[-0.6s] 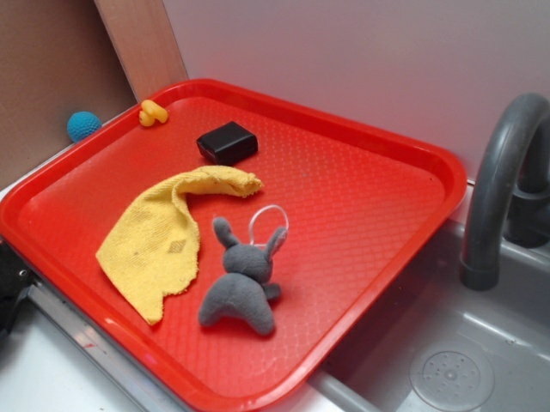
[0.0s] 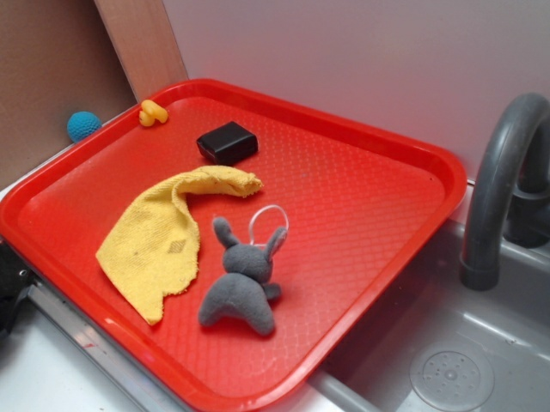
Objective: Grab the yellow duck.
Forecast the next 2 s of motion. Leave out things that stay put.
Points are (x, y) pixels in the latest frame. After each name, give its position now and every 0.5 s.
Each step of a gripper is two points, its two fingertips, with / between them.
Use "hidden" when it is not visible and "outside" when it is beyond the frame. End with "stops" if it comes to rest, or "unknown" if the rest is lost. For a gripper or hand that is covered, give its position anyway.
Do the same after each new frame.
robot's right gripper: outside outside/(36, 36) (69, 68)/(122, 36) (123, 107)/(159, 72) (129, 128)/(164, 99)

